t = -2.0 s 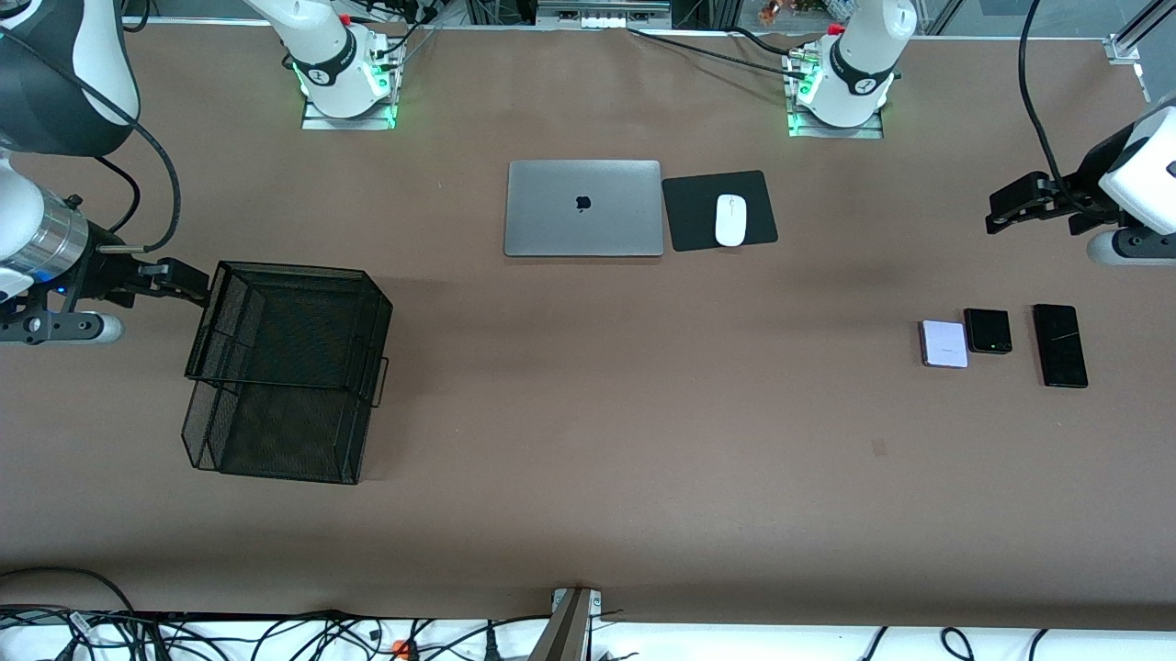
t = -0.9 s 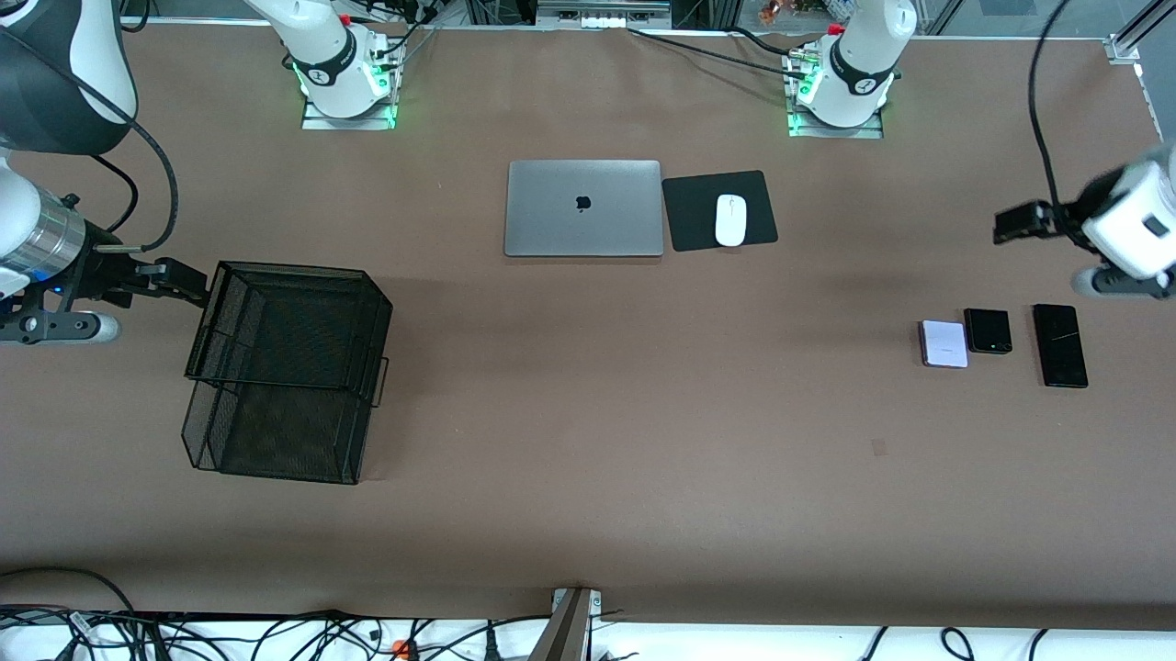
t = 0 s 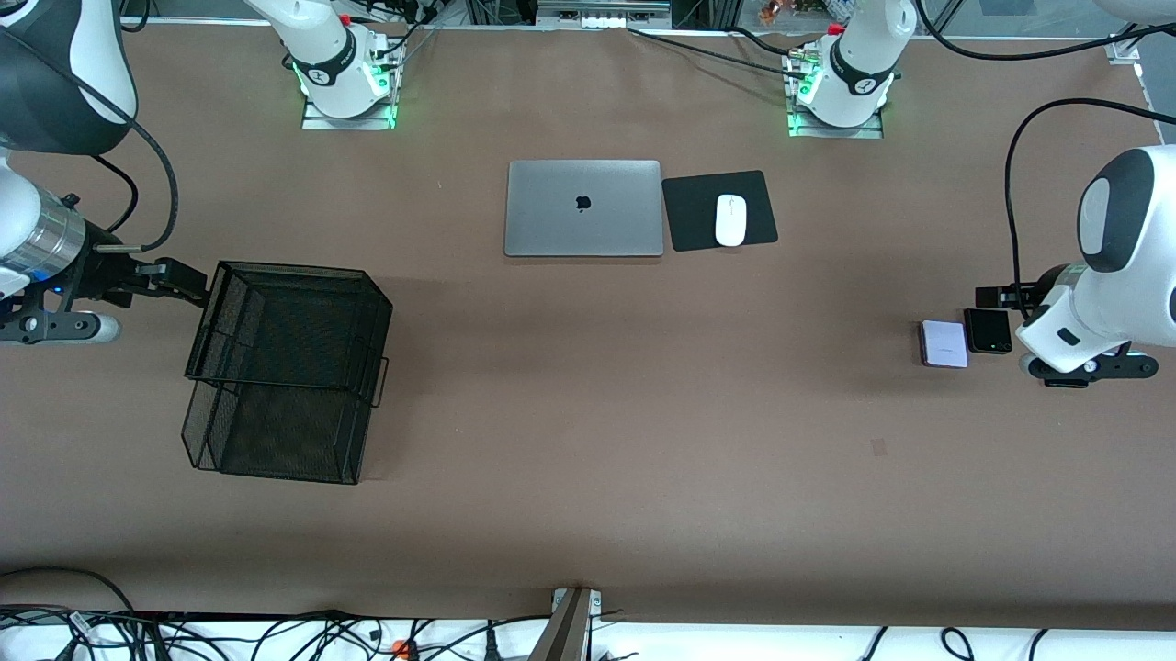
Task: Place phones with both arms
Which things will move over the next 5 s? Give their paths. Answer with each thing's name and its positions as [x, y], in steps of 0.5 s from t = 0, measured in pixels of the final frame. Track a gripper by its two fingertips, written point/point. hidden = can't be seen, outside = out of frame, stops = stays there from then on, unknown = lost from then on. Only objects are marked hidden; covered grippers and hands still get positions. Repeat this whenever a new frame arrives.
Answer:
robot's left gripper: [989, 296]/[1060, 293] [1013, 311]/[1079, 320] [975, 330]/[1031, 336] [933, 348]/[982, 353] [920, 349]/[968, 354] [915, 350]/[961, 355] [918, 350]/[960, 355] [921, 363]/[964, 366] [789, 372]/[832, 371] [651, 367]/[693, 361] [595, 372]/[636, 365]

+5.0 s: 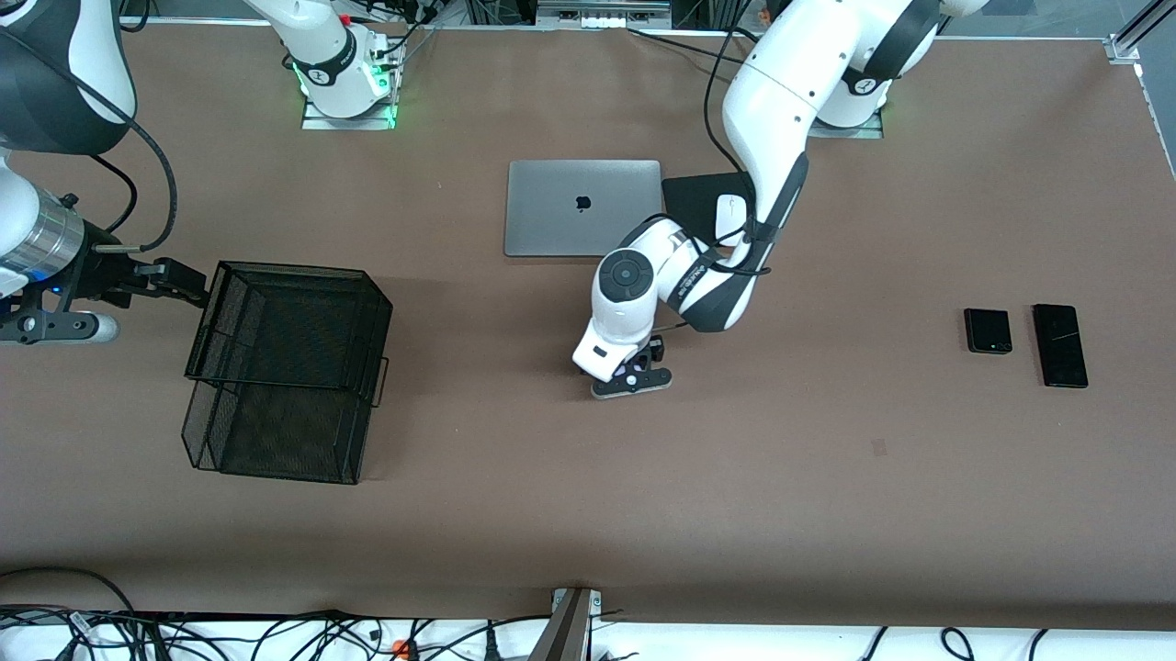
robot's left gripper: [597, 371]/[638, 364] [571, 376]/[611, 365] [570, 377]/[615, 360] [654, 373]/[704, 363] [769, 361]/[822, 361] [883, 348]/[938, 356] [973, 336]/[1028, 345] [974, 331]/[1025, 337] [972, 330]/[1020, 335] [966, 331]/[1013, 336] [971, 332]/[1010, 336]
robot's right gripper: [133, 302]/[202, 302] [133, 302]/[202, 302] [133, 302]/[202, 302] [135, 304]/[206, 302] [326, 317]/[391, 306] [494, 353]/[547, 337] [536, 367]/[583, 350] [554, 374]/[599, 356] [562, 374]/[606, 356] [567, 377]/[612, 358] [574, 379]/[617, 360]

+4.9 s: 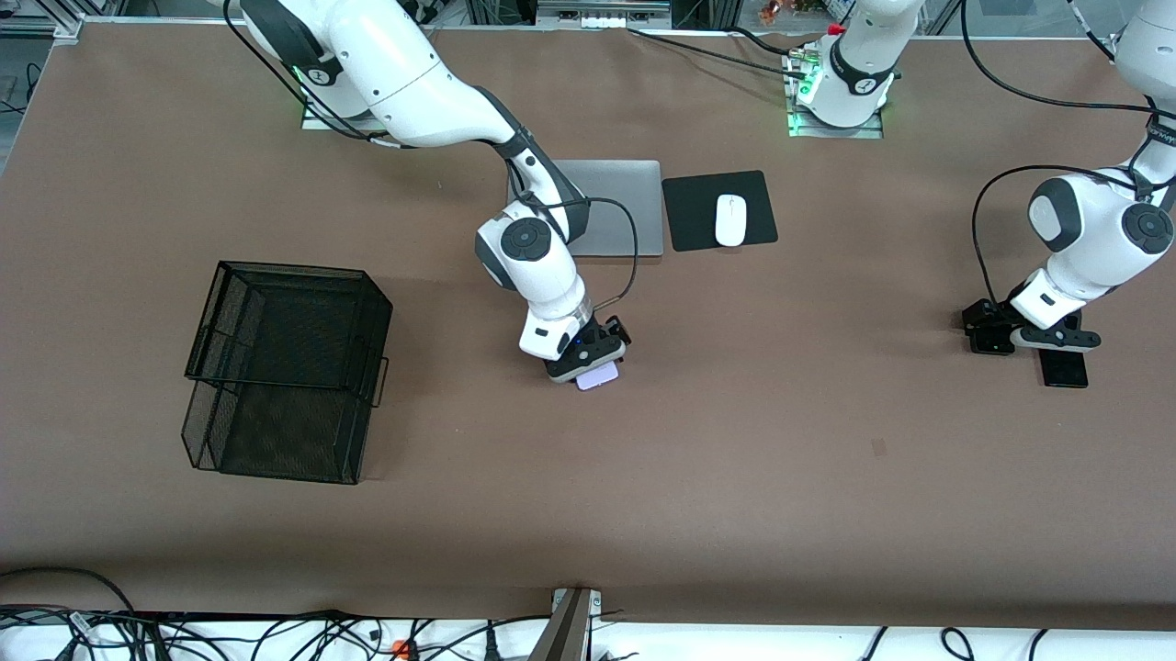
lavender square folding phone: [592, 364] [592, 364] hidden hidden hidden [233, 325] [230, 331] [237, 336] [250, 338] stops
black square folding phone: [989, 330] [990, 332] [949, 347] [899, 364] [853, 380] hidden hidden [603, 362] stops
robot's left gripper: [969, 332]/[1010, 336] [971, 333]/[1009, 336] [966, 347]/[1005, 348] [922, 369]/[961, 368] [823, 383]/[860, 379] [696, 365]/[735, 357] [617, 356]/[656, 352] [584, 364]/[623, 361] [580, 372]/[627, 366] [652, 381]/[702, 375] [749, 368]/[800, 372]
robot's right gripper: [574, 379]/[617, 359] [572, 381]/[615, 361] [574, 384]/[609, 365] [511, 391]/[554, 377] [308, 357]/[366, 355] [207, 325]/[264, 327] [203, 331]/[255, 333] [213, 338]/[261, 342] [197, 347]/[256, 351] [283, 345]/[343, 345] [467, 357]/[523, 349]

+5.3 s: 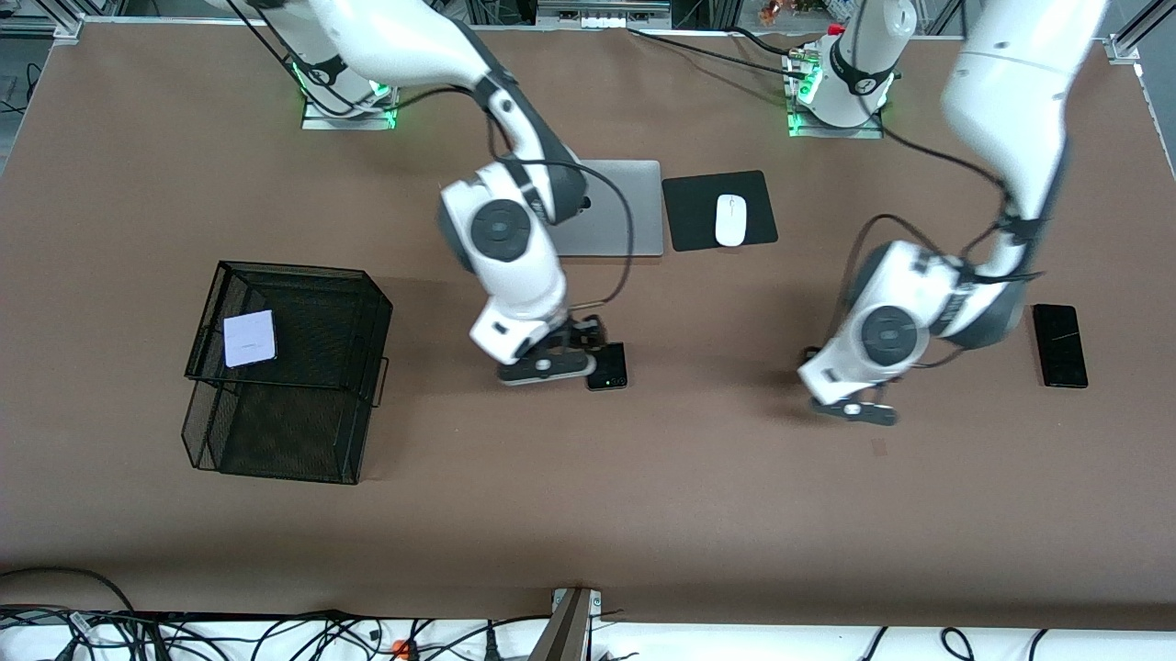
black square folding phone: [605, 365] [605, 365] [605, 365] [605, 365] [605, 365] [594, 374] hidden [252, 430] [264, 424] [277, 418] [282, 417]
long black smartphone: [1060, 345] [1060, 345] [1060, 345] [1060, 345] [1060, 345] [1060, 345] [1060, 347] [1056, 352] [1035, 369] [955, 382] [838, 381]
robot's left gripper: [816, 364]/[868, 373] [959, 363]/[1013, 375] [1051, 345]/[1107, 351] [1052, 343]/[1102, 343] [1043, 350]/[1091, 350] [1039, 355]/[1086, 355] [1043, 359]/[1082, 358] [1041, 363]/[1079, 361] [1030, 380]/[1068, 376] [933, 398]/[972, 396] [796, 392]/[836, 389]
robot's right gripper: [531, 361]/[585, 354] [571, 376]/[619, 367] [578, 377]/[625, 366] [581, 380]/[627, 368] [582, 378]/[628, 366] [584, 382]/[623, 372] [456, 402]/[506, 402] [238, 430]/[293, 428] [240, 422]/[288, 423] [253, 418]/[300, 421] [251, 424]/[304, 429]

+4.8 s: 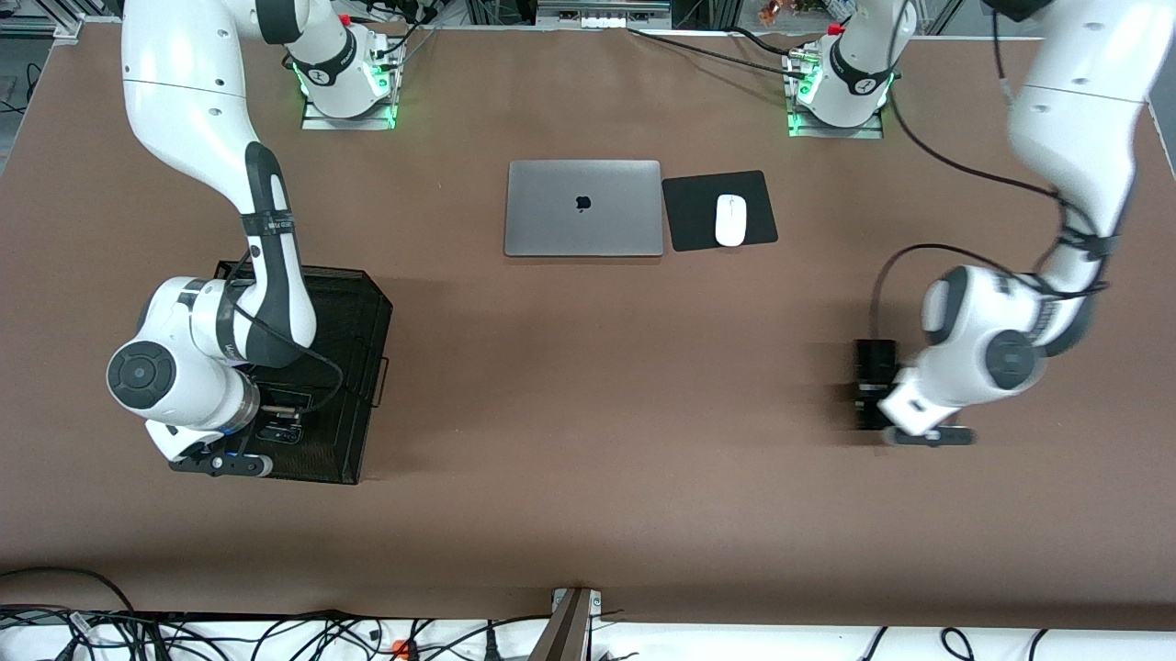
long black smartphone: [876, 384] [769, 375] [661, 367] [589, 361] stops
robot's left gripper: [850, 395]/[890, 395] [715, 380]/[755, 374] [614, 372]/[653, 365] [566, 371]/[605, 369] [559, 368]/[604, 367] [575, 378]/[623, 373] [702, 397]/[754, 385] [878, 360]/[942, 356] [981, 309]/[1051, 308] [994, 276]/[1069, 275] [982, 259]/[1059, 261]
robot's right gripper: [255, 419]/[308, 424] [225, 437]/[282, 441] [226, 417]/[287, 417] [298, 385]/[360, 385] [310, 379]/[372, 381] [348, 382]/[410, 385] [453, 376]/[510, 387] [552, 373]/[602, 377] stops

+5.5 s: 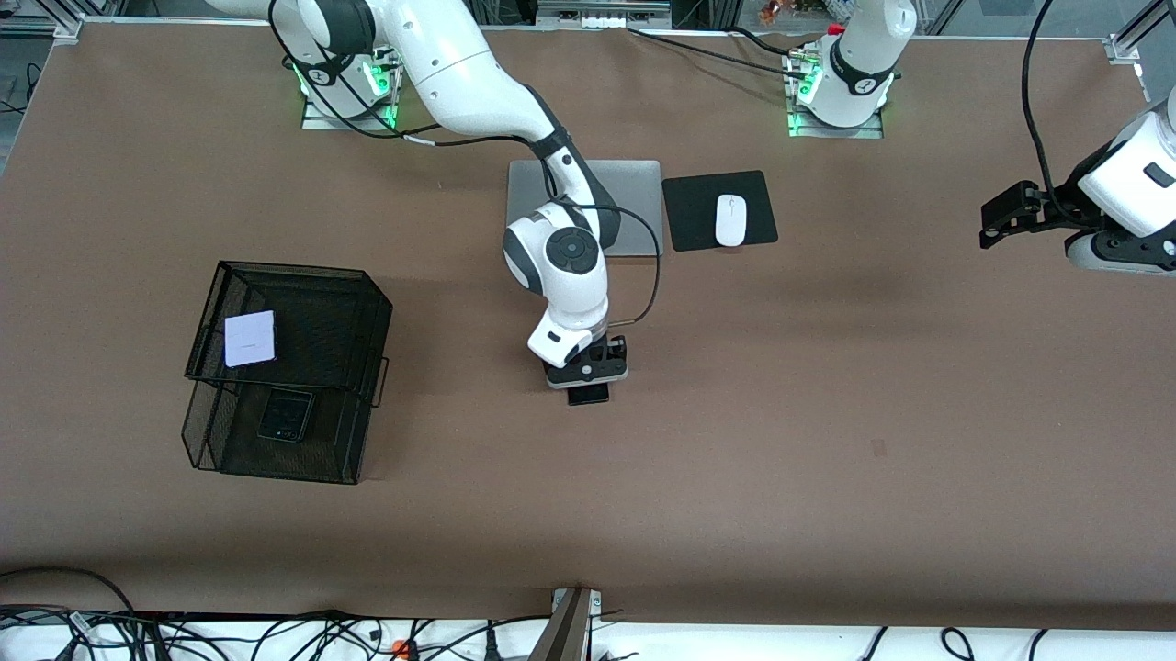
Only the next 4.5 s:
long black smartphone: [586, 362] [461, 355] [352, 341] [300, 328] [307, 330] stops
robot's right gripper: [567, 379]/[605, 374] [492, 387]/[538, 386] [294, 372]/[347, 369] [279, 337]/[324, 337] [286, 342]/[331, 343] [285, 347]/[330, 349] [264, 351]/[320, 353] [222, 329]/[284, 330] [188, 319]/[253, 321] [169, 323]/[234, 324]

